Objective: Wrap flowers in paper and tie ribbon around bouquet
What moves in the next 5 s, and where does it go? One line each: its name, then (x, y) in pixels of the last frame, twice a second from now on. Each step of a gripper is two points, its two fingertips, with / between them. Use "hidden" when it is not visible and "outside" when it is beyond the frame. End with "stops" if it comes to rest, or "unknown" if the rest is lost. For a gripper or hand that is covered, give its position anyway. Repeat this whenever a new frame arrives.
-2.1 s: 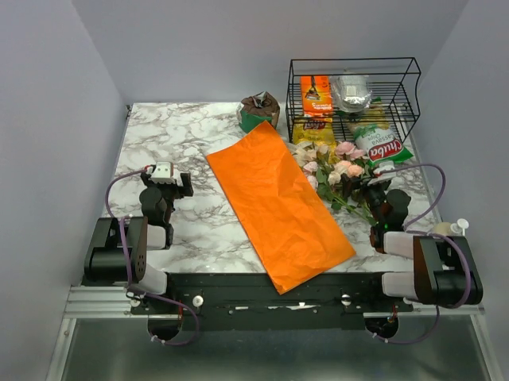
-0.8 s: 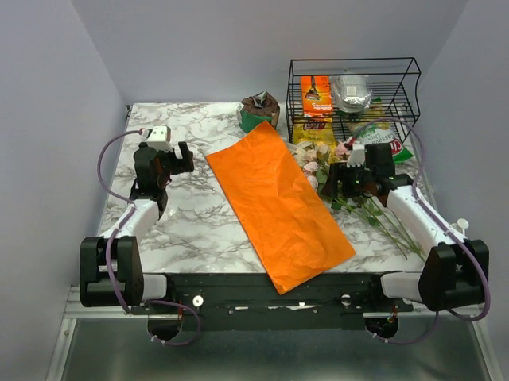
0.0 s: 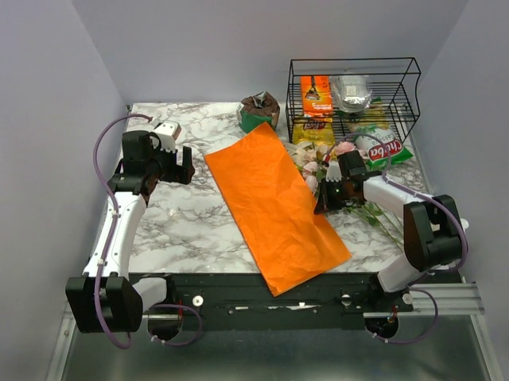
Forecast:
orange wrapping paper: (276, 208) (254, 204) (233, 202) (224, 202) (216, 176) (213, 161) (216, 166) (231, 145) (250, 202) (234, 218) (217, 210)
robot's left gripper: (169, 163)/(194, 169) (176, 164)/(195, 164) (207, 165)/(228, 162) (217, 163)/(218, 163) (216, 143)/(216, 143) (229, 150)/(229, 150) (229, 141)/(229, 141) (264, 109)/(264, 109) (258, 141)/(258, 141) (187, 173)/(187, 173) (159, 158)/(159, 158)
robot's right gripper: (315, 212)/(315, 212) (272, 197)/(272, 197) (244, 200)/(244, 200) (234, 197)/(234, 197) (251, 196)/(268, 179) (285, 187)/(306, 179) (294, 178)/(309, 156) (329, 167)/(350, 142) (347, 146)/(378, 141) (296, 191)/(319, 184) (291, 205)/(312, 200)

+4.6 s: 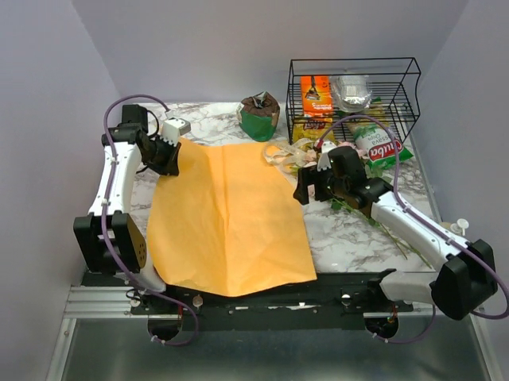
orange wrapping paper: (228, 218) (214, 208) (200, 199) (186, 189) (185, 194) stops
pale pink flower stem: (347, 202) (347, 202) (347, 202) (347, 202) (346, 200) (338, 189) (310, 149) (264, 116) (229, 113) (190, 119) (174, 134)
robot's left gripper: (179, 173)/(179, 173) (157, 150)/(157, 150) (135, 132)/(157, 140) (127, 122)/(155, 128) (146, 161)/(171, 167) (148, 160)/(173, 165) (172, 145)/(191, 152) (227, 141)/(242, 156) (245, 157)/(245, 157) (200, 152)/(200, 152) (179, 158)/(179, 158)
robot's right gripper: (295, 194)/(317, 188) (290, 204)/(310, 198) (309, 185)/(330, 180) (340, 199)/(354, 194) (341, 209)/(350, 205) (346, 195)/(346, 195) (318, 160)/(318, 160) (251, 129)/(251, 129) (236, 120)/(236, 120) (243, 133)/(263, 128) (278, 152)/(302, 147)

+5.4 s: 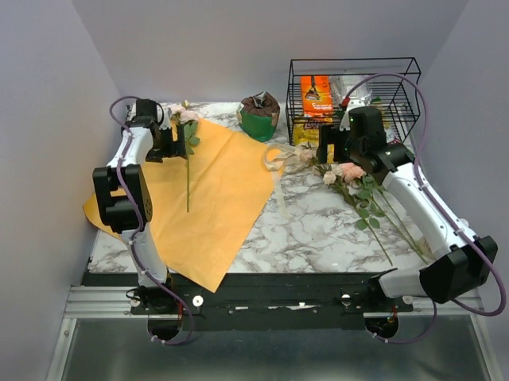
cream rose stem: (345, 194) (345, 194) (345, 194) (338, 194) (285, 151) (246, 101) (209, 101) (184, 119) (190, 140) (195, 146) (199, 151)
robot's left gripper: (162, 161)/(185, 157) (155, 136)/(180, 138) (163, 159)/(187, 162) (162, 158)/(186, 162) (178, 150)/(199, 156) (212, 149)/(228, 160) (224, 155)/(224, 155) (189, 167)/(189, 167) (167, 165)/(190, 164) (156, 144)/(182, 148) (160, 152)/(185, 156)
robot's right gripper: (318, 153)/(345, 150) (339, 161)/(358, 157) (339, 198)/(353, 193) (341, 196)/(341, 196) (290, 160)/(290, 160) (231, 122)/(231, 122) (214, 119)/(221, 118) (249, 141)/(273, 136) (324, 177)/(349, 173) (352, 195)/(371, 192) (364, 192)/(368, 191)

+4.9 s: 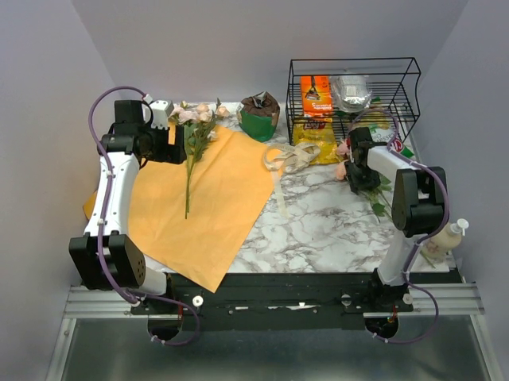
peach rose stem: (377, 203) (340, 180) (295, 151) (253, 130) (214, 122) (192, 127) (189, 140) (191, 153) stops
deep pink rose stem: (377, 194) (377, 194) (377, 194) (377, 194) (377, 194) (377, 194) (377, 194) (377, 194) (374, 193) (349, 190) (303, 136)
robot's left gripper: (160, 152)/(185, 156) (161, 151)/(186, 156) (187, 146)/(205, 153) (222, 148)/(237, 163) (229, 153)/(229, 153) (194, 151)/(194, 151) (177, 156)/(199, 155) (169, 141)/(194, 143) (167, 142)/(192, 146) (171, 142)/(195, 147) (188, 140)/(209, 148)
robot's right gripper: (359, 193)/(371, 190) (367, 186)/(367, 186) (312, 166)/(312, 166) (239, 120)/(239, 120) (227, 116)/(237, 115) (271, 130)/(296, 125) (335, 159)/(362, 157) (365, 192)/(390, 189) (378, 194)/(379, 193) (359, 189)/(359, 189) (303, 167)/(303, 167)

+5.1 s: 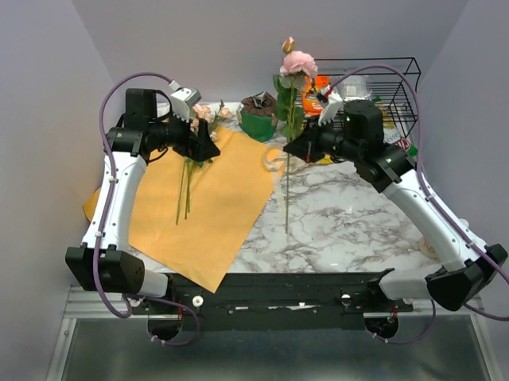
deep pink rose stem: (293, 123) (221, 107) (203, 107) (199, 134) (199, 158) (212, 167) (220, 172) (219, 172) (207, 155) (198, 160) (202, 162)
cream ribbon: (288, 164) (288, 164) (288, 164) (288, 164) (288, 164) (288, 164) (290, 167) (297, 174) stops
robot's left gripper: (200, 141)/(219, 151) (224, 146)/(236, 158) (217, 150)/(217, 150) (198, 170)/(198, 170) (184, 173)/(202, 172) (179, 159)/(199, 159) (205, 169)/(224, 175) (219, 170)/(224, 172) (209, 153)/(209, 153) (196, 157)/(196, 157) (185, 152)/(201, 151)
robot's right gripper: (285, 149)/(285, 149) (216, 131)/(216, 131) (215, 134)/(229, 129) (288, 150)/(311, 147) (289, 159)/(310, 153) (302, 157)/(304, 156) (348, 175)/(348, 175) (415, 149)/(415, 149) (314, 164)/(336, 153) (294, 170)/(309, 154) (297, 171)/(306, 162)

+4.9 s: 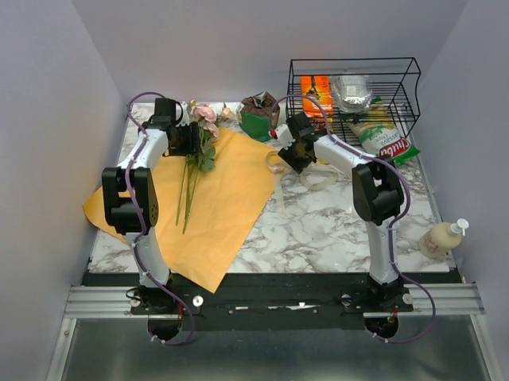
deep pink rose stem: (200, 161) (212, 169) (216, 171) stops
cream ribbon: (297, 174) (302, 177) (344, 164) (398, 157) (367, 185) stops
green pot with brown top: (258, 116) (258, 116) (258, 116) (258, 116) (258, 116) (258, 116) (258, 116) (258, 116) (257, 121) (262, 115) (294, 175)
robot's left gripper: (186, 154)/(201, 153) (185, 145)/(201, 144) (190, 151)/(206, 151) (192, 148)/(208, 148) (202, 127)/(219, 132) (257, 98)/(268, 119) (261, 103)/(268, 125) (264, 114)/(268, 127) (262, 120)/(262, 120) (264, 111)/(264, 111) (299, 176)/(299, 176)
robot's right gripper: (297, 170)/(305, 161) (308, 176)/(308, 176) (372, 145)/(372, 145) (399, 117)/(402, 117) (359, 129)/(386, 128) (345, 146)/(370, 142) (345, 152)/(370, 147) (345, 153)/(370, 148) (346, 150)/(372, 145) (350, 139)/(376, 137) (375, 139)/(404, 143)

